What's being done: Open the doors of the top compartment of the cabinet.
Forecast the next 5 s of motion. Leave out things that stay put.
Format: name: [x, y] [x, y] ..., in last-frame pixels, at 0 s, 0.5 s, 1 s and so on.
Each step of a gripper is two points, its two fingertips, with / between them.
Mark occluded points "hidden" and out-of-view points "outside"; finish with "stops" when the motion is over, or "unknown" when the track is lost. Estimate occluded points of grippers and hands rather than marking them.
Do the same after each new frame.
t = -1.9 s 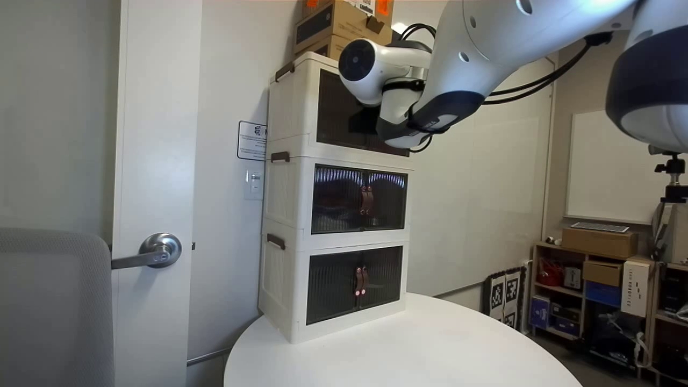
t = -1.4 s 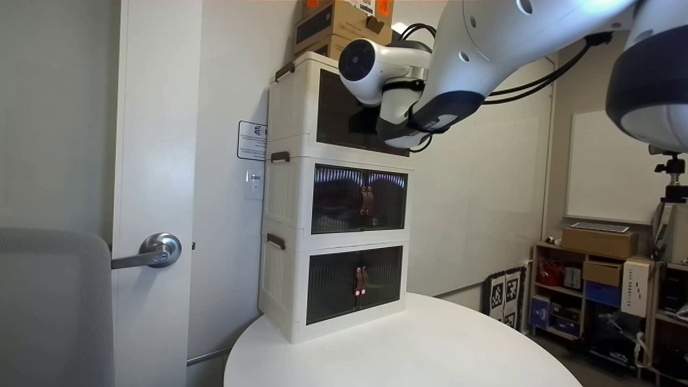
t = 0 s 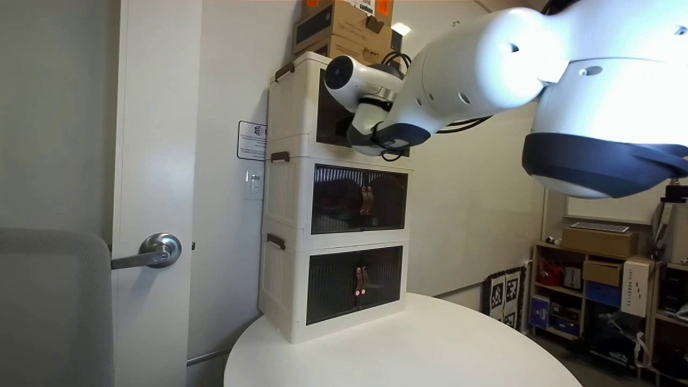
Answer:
gripper: [391, 122]/[366, 116] [385, 121]/[368, 118] [377, 120]/[374, 120] [380, 118]/[378, 118] [379, 118]/[376, 118] [352, 132]/[349, 132] [337, 139]/[333, 139] [348, 132]/[327, 129] [359, 116]/[328, 109] [363, 84]/[331, 74] [366, 57]/[335, 47]

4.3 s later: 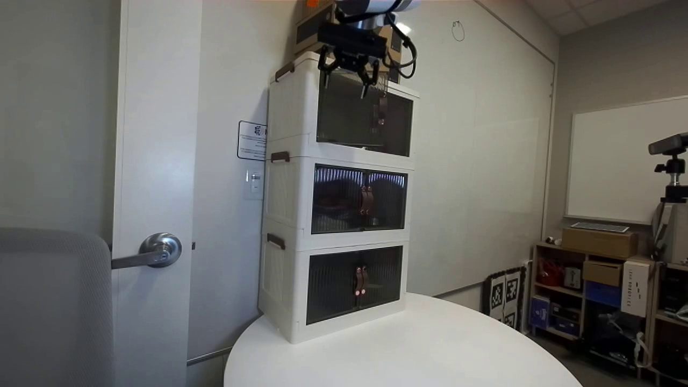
dark translucent cabinet door: [353, 109] [353, 109] [353, 109] [353, 109] [353, 109] [353, 109] [352, 105] [342, 97] [332, 94] stops
gripper: [361, 96]/[329, 87] [365, 64]/[334, 54] [369, 47]/[340, 37] [393, 54]/[366, 46] [398, 67]/[371, 61] [410, 85]/[382, 82] [402, 90]/[374, 86] [391, 89]/[361, 85] [380, 92]/[350, 89] [384, 92]/[355, 87] [405, 87]/[378, 82]

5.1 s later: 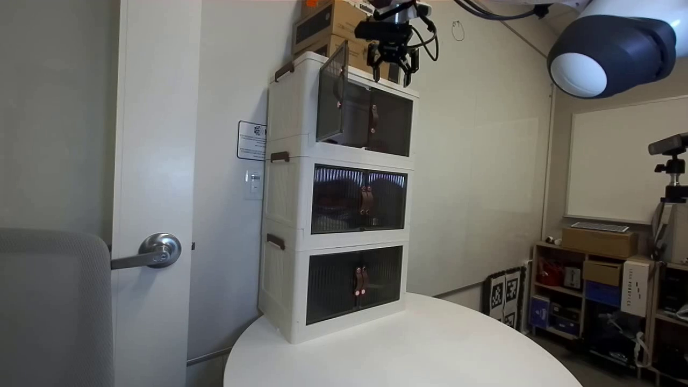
gripper: [405, 87]/[379, 82] [368, 107]/[343, 95] [374, 124]/[350, 110] [369, 125]/[344, 110] [355, 130]/[331, 110] [369, 131]/[341, 111] [394, 142]/[363, 132] [402, 138]/[372, 130] [403, 143]/[373, 135] [419, 144]/[388, 140] [417, 135]/[390, 133]

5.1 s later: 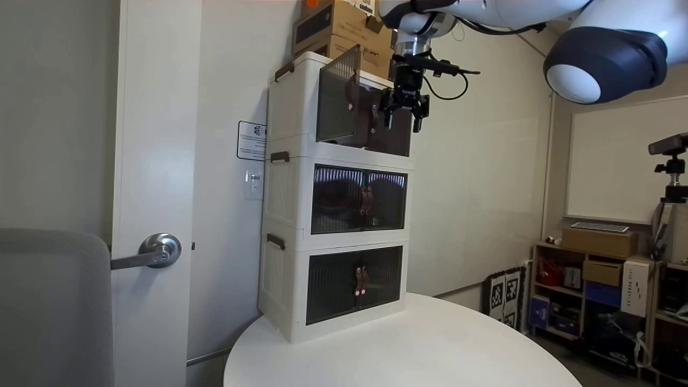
gripper: [416, 134]/[390, 132] [409, 124]/[391, 122] [407, 129]/[394, 124] [403, 131]/[392, 126] [410, 125]/[399, 123] [411, 122]/[404, 122] [396, 124]/[395, 124] [392, 122]/[391, 121] [386, 127]/[384, 125] [377, 124]/[376, 124] [377, 125]/[376, 126]

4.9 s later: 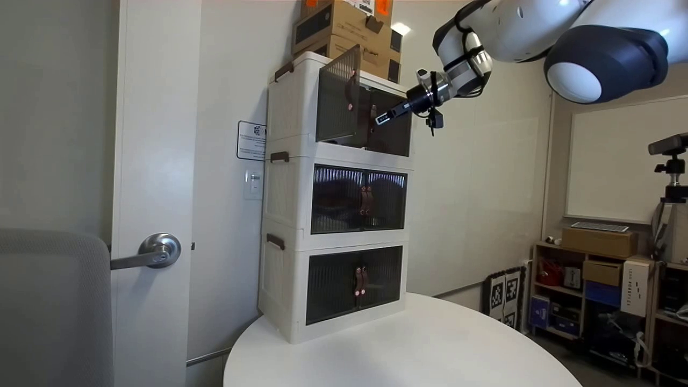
gripper: [377, 125]/[376, 125] [376, 126]/[376, 126] [376, 126]/[376, 126] [376, 126]/[376, 126] [375, 123]/[373, 123] [375, 119]/[372, 120] [370, 123]/[368, 122] [372, 123]/[372, 123] [377, 122]/[376, 122] [387, 119]/[384, 117] [400, 120]/[392, 114]

